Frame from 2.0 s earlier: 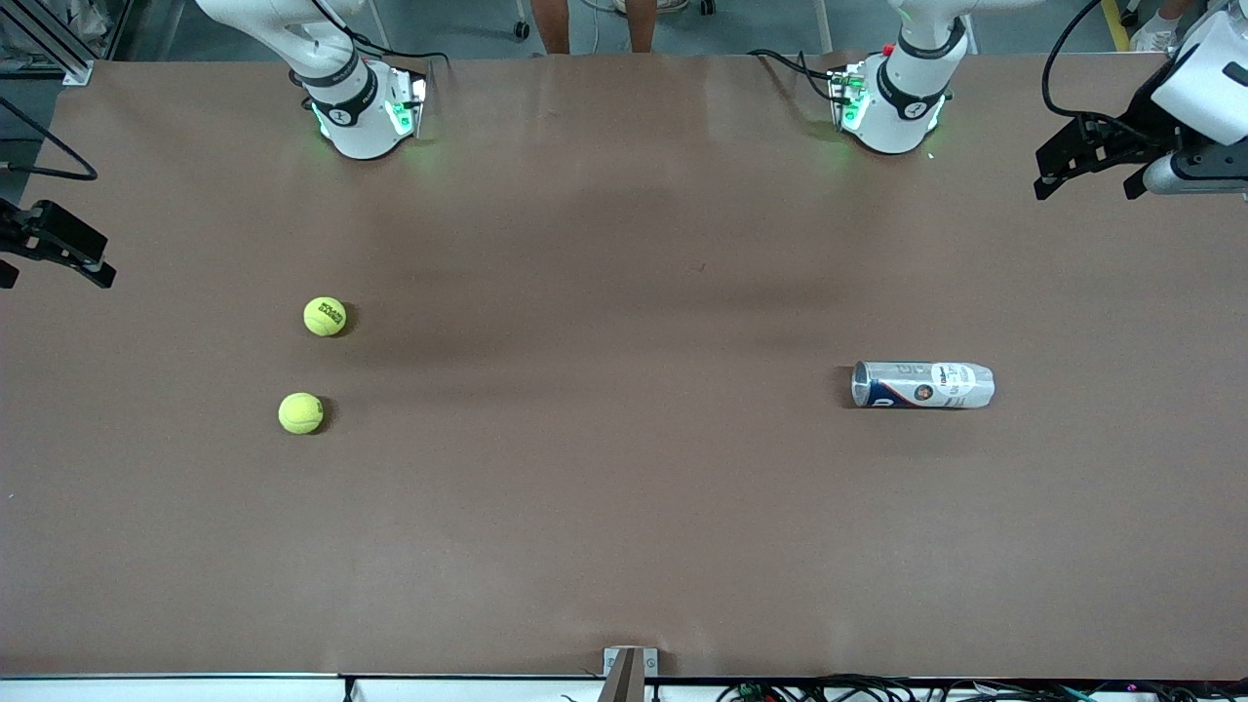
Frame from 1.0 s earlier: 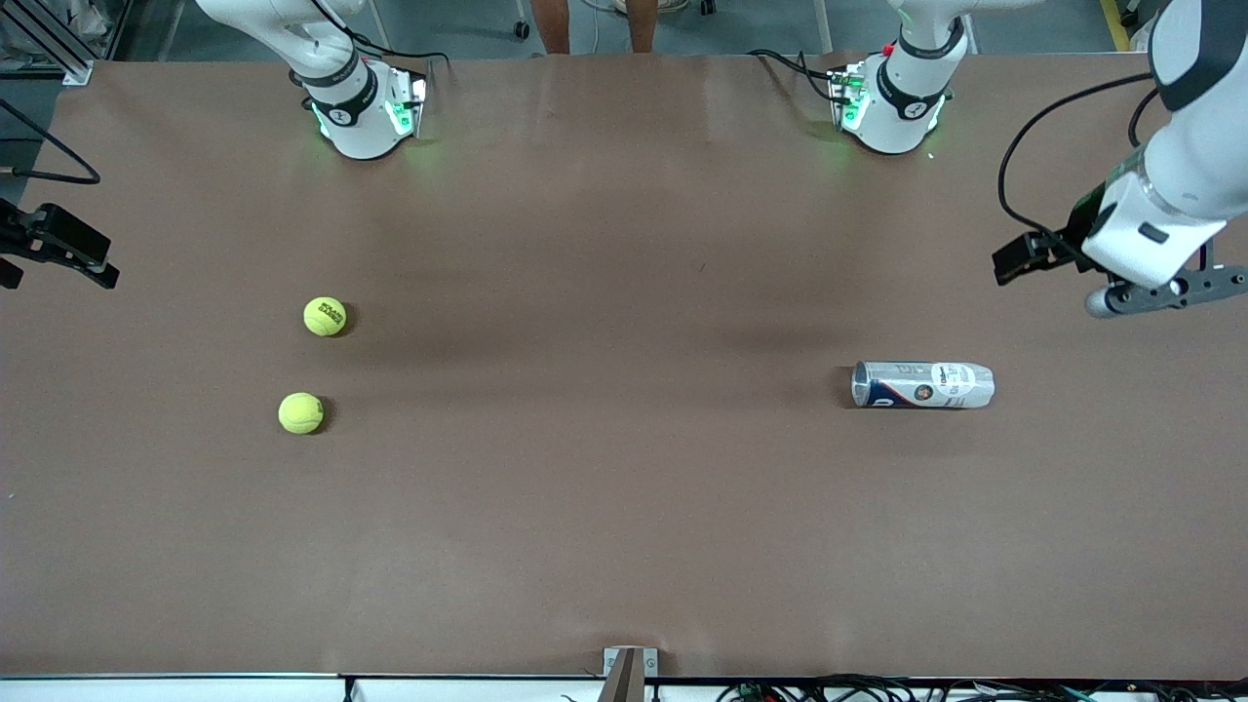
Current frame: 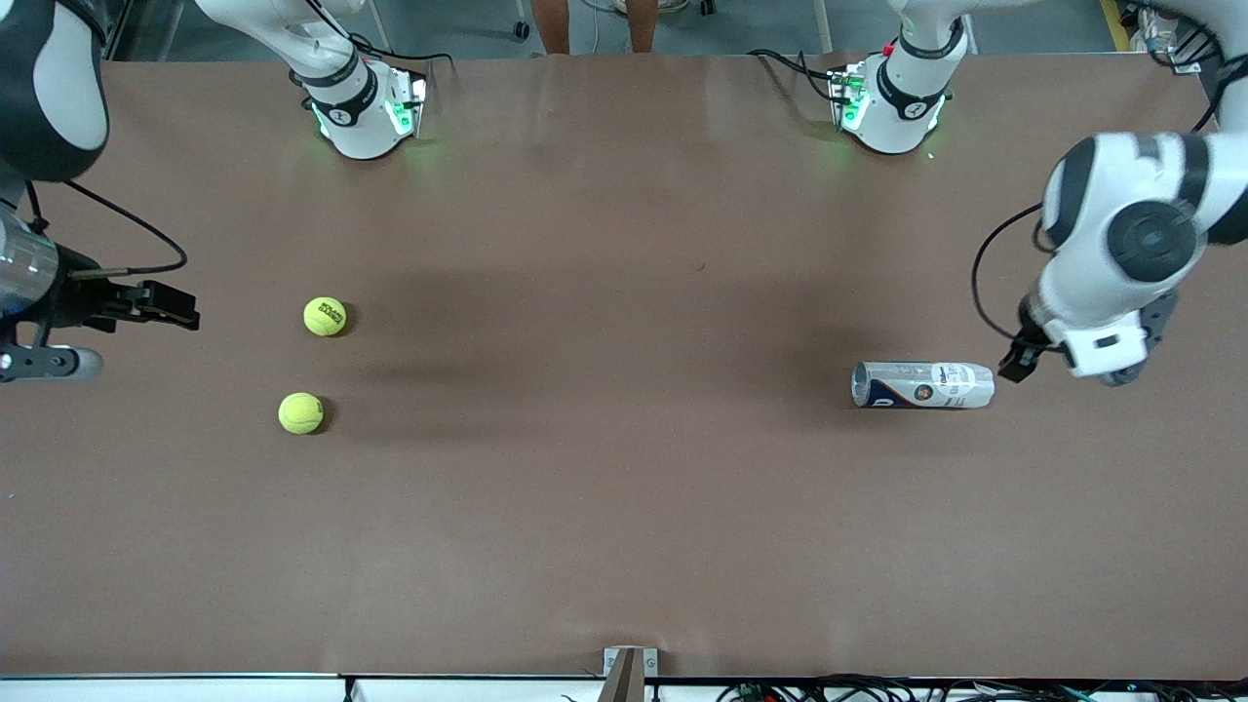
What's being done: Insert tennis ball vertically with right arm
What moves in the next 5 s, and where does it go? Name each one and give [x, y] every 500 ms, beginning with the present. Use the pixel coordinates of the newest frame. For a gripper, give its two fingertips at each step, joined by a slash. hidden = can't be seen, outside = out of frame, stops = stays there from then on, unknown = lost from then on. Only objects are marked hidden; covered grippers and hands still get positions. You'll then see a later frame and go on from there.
tennis ball can: [922, 384] [922, 384] [922, 384] [922, 384] [921, 388] [879, 396] [795, 402] [702, 402] [635, 397] [615, 395] [618, 400]
yellow tennis ball: [300, 411] [300, 411] [300, 411] [300, 411] [300, 411] [300, 411] [300, 411] [300, 411] [300, 411] [302, 411] [330, 403]
robot's left gripper: [1005, 367]/[1032, 313] [948, 402]/[953, 349] [931, 409]/[932, 359] [922, 409]/[924, 360] [930, 410]/[930, 374] [887, 422]/[888, 385] [790, 425]/[792, 386] [689, 433]/[692, 393] [617, 422]/[622, 384] [599, 424]/[602, 386] [608, 431]/[610, 393]
robot's right gripper: [119, 324]/[196, 322] [172, 351]/[240, 349] [184, 370]/[251, 368] [184, 383]/[249, 381] [214, 407]/[271, 409] [236, 408]/[289, 410] [259, 408]/[309, 411] [267, 410]/[316, 413] [275, 408]/[322, 411] [285, 408]/[319, 410] [298, 399]/[334, 401]

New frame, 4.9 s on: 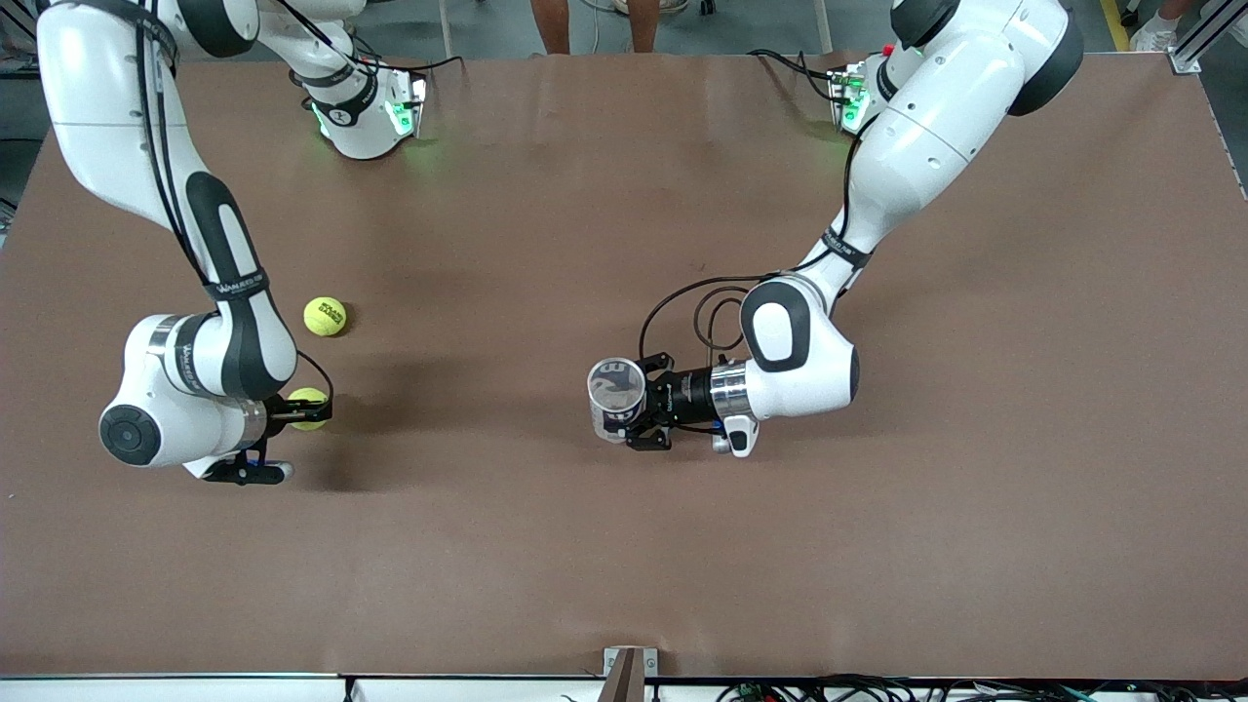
yellow tennis ball: [306, 408] [394, 390] [483, 373] [554, 363] [576, 371] [598, 379] [605, 386] [608, 391] stops
robot's right gripper: [292, 403]/[327, 405] [349, 369]/[389, 375] [482, 326]/[522, 341] [548, 349]/[586, 366] [586, 360]/[624, 376] [588, 364]/[625, 379] [592, 374]/[630, 389] [587, 372]/[633, 391] [561, 369]/[615, 392] [386, 352]/[450, 368] [249, 322]/[312, 330]

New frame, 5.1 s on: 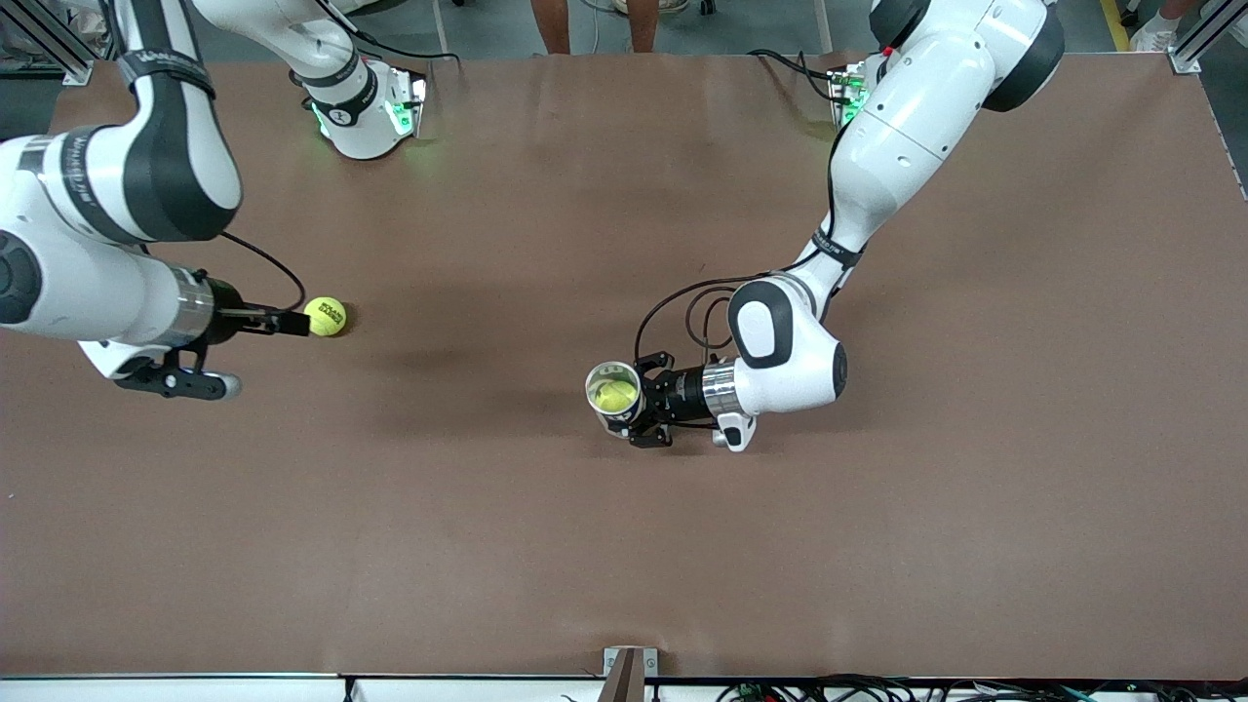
yellow tennis ball with logo: [324, 316] [324, 316] [324, 316] [324, 316] [324, 316] [324, 316] [324, 316] [305, 309] [345, 305] [481, 347] [557, 368]
robot's right gripper: [240, 317]/[302, 325] [238, 310]/[293, 315] [263, 311]/[315, 316] [284, 319]/[333, 324] [292, 318]/[340, 324] [299, 312]/[345, 317] [309, 313]/[341, 316] [291, 308]/[328, 310] [315, 300]/[361, 304] [465, 338]/[510, 346] [540, 362]/[582, 371]

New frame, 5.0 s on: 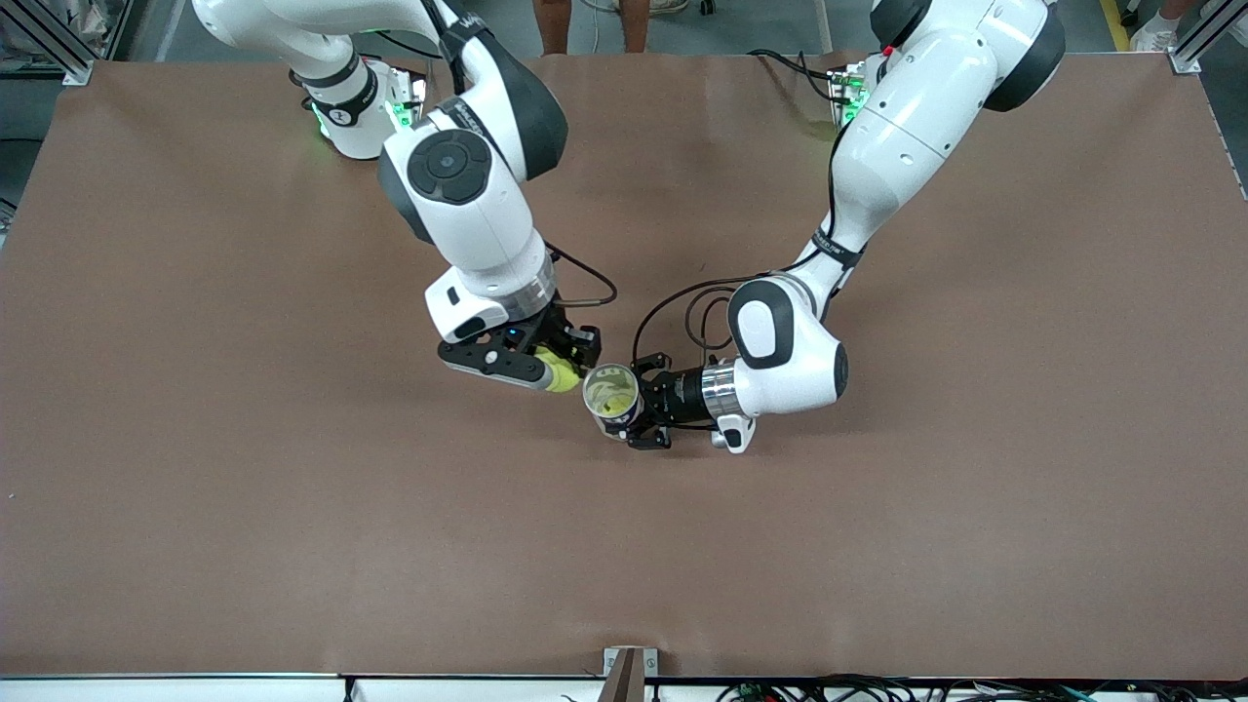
yellow tennis ball with logo: [558, 369] [600, 388] [606, 392] [608, 394] [610, 397] [612, 398] [612, 398] [613, 398] stops
robot's left gripper: [608, 431]/[609, 390] [607, 431]/[609, 390] [608, 433]/[609, 392] [608, 432]/[609, 392] [608, 432]/[609, 392] [609, 432]/[609, 390] [609, 431]/[609, 390] [611, 433]/[610, 388] [615, 439]/[614, 386] [620, 437]/[619, 384] [632, 442]/[630, 390]
robot's right gripper: [540, 362]/[583, 372] [578, 379]/[619, 386] [583, 380]/[625, 386] [574, 377]/[632, 386] [561, 373]/[622, 384] [447, 305]/[514, 321] [250, 276]/[323, 281] [115, 277]/[189, 274] [70, 277]/[149, 276] [25, 273]/[109, 273] [23, 273]/[108, 274]

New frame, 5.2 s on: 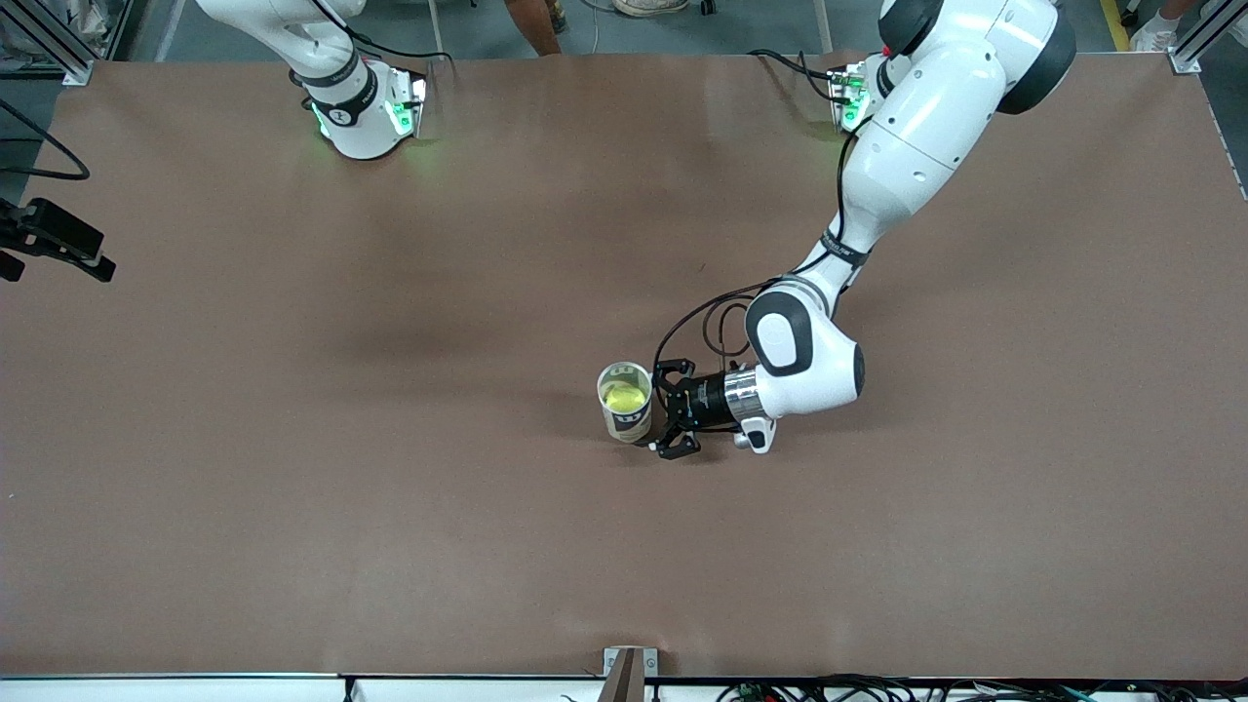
robot's left gripper: [637, 443]/[634, 391] [648, 440]/[647, 389] [671, 432]/[673, 382] [730, 429]/[745, 383] [813, 412]/[847, 373] [896, 412]/[943, 379] [945, 367]/[1009, 347] [981, 322]/[1056, 320] [1010, 279]/[1091, 279] [1017, 246]/[1097, 244] [1021, 231]/[1101, 229]

